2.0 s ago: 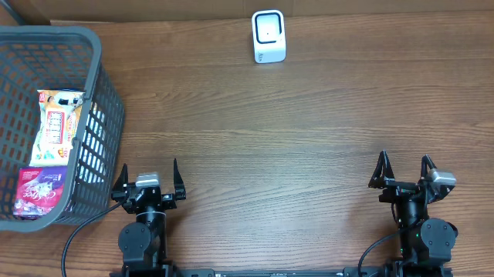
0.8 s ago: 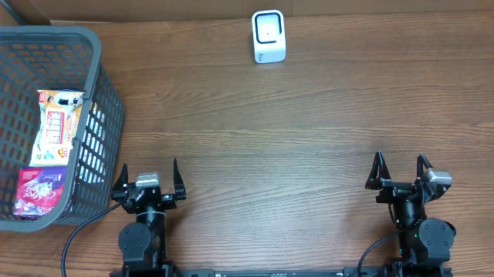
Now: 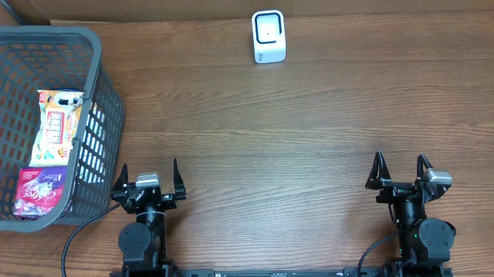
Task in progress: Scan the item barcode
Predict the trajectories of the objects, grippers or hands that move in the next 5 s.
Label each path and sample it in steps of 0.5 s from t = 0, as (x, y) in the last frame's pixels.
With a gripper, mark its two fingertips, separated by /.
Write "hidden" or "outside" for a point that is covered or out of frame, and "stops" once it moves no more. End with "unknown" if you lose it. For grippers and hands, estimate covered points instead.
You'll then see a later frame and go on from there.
pale yellow wipes pack: (57, 128) (57, 128) (57, 128) (57, 128) (57, 128) (57, 128) (57, 128) (58, 129) (56, 128) (42, 96) (52, 107)
pink and purple Carefree pack: (41, 191) (41, 191) (41, 191) (41, 191) (41, 191) (41, 191) (41, 191) (41, 191) (32, 185) (2, 132) (16, 151)
robot's left gripper: (128, 165)/(171, 161) (146, 157)/(188, 161) (100, 131)/(157, 133) (31, 103)/(100, 93) outside outside/(28, 130) (38, 180)/(68, 152) (60, 183)/(65, 179) (17, 155)/(18, 155) outside (52, 158)/(52, 158)

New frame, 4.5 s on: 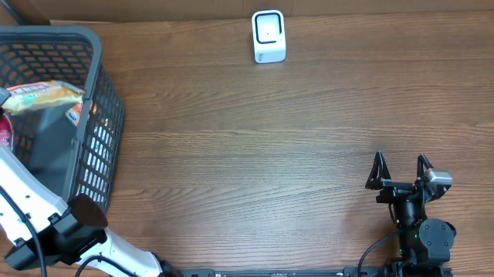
grey plastic basket: (52, 128) (52, 128) (52, 128) (52, 128) (52, 128) (52, 128) (52, 128) (52, 128) (52, 131) (49, 141) (49, 141)
pale yellow wipes pack: (42, 96) (52, 107) (62, 118) (70, 127) (69, 131) (60, 128) (67, 130) (68, 129) (66, 132) (63, 141) (63, 141)
pink and purple Carefree pack: (2, 132) (16, 151) (31, 170) (42, 185) (42, 185) (36, 171) (39, 189) (39, 189) (36, 192) (34, 195) (34, 195)
small orange tissue pack: (79, 112) (71, 110) (63, 107) (57, 105) (56, 110) (54, 106) (56, 109) (56, 109) (55, 110) (51, 117) (51, 117)
robot's left gripper: outside (52, 158)/(52, 158) (53, 173)/(72, 155) (60, 179)/(76, 164) (58, 175)/(58, 174) (17, 152)/(34, 137) (19, 171)/(53, 141) (42, 201)/(72, 174) (51, 196)/(56, 192) (34, 187)/(34, 186) (9, 159)/(38, 129)

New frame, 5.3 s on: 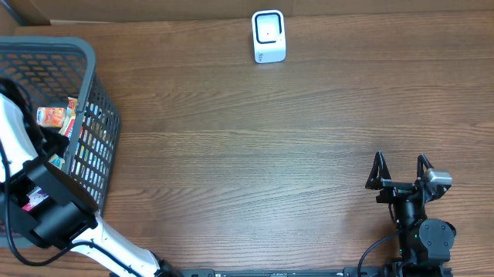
pink and purple Carefree pack: (34, 195) (34, 195) (34, 195) (34, 195) (34, 195) (34, 195) (34, 195) (55, 107) (87, 43) (161, 83) (235, 123)
robot's left gripper: (30, 185)/(59, 159) (44, 198)/(62, 182) (54, 198)/(54, 197) (23, 146)/(29, 140) (28, 192)/(62, 164) (31, 217)/(59, 190) (48, 205)/(48, 205) (16, 133)/(17, 133) (105, 26)/(105, 26) (234, 93)/(234, 93) (248, 128)/(279, 146)

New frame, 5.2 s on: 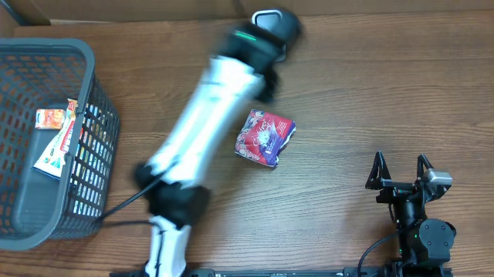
pale yellow wipes pack: (62, 142) (62, 142) (62, 142) (62, 142) (62, 142) (61, 143) (59, 145) (59, 145) (59, 144) (59, 142) (52, 127)
robot's left gripper: (209, 77)/(251, 86) outside (14, 140)/(45, 106) (59, 153)/(90, 128) (82, 150)/(90, 144) (62, 135)/(62, 135) (9, 124)/(47, 103) (63, 151)/(94, 142) (54, 131)/(83, 129) (72, 130)/(72, 130) (49, 113)/(49, 113)

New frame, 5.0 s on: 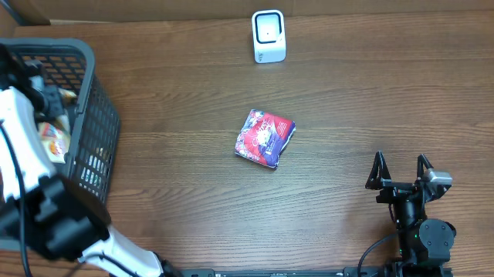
pale yellow wipes pack: (52, 127) (60, 96) (204, 111) (225, 113) stops
small orange tissue pack: hidden hidden (51, 126) (51, 126) (51, 126) (51, 126) hidden hidden hidden hidden (205, 87)
robot's left gripper: (49, 113)/(49, 113) (56, 73)/(56, 73) (216, 124)/(216, 124) (159, 46)/(209, 52) outside/(28, 94) (38, 151)/(63, 120) (31, 142)/(51, 110) (48, 148)/(62, 124) (50, 136)/(51, 135) (9, 55)/(11, 54) (221, 124)/(222, 124)

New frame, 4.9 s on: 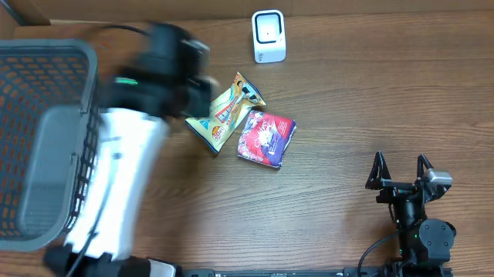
small orange tissue pack: (205, 87) hidden (220, 173) stops
robot's left gripper: (205, 104)/(206, 104) (211, 166)/(226, 166) (87, 68)/(143, 58) outside outside outside/(30, 117) (20, 176)/(63, 152) (28, 166)/(73, 156) (54, 174)/(92, 168) (52, 174)/(90, 173) (57, 175)/(95, 174)

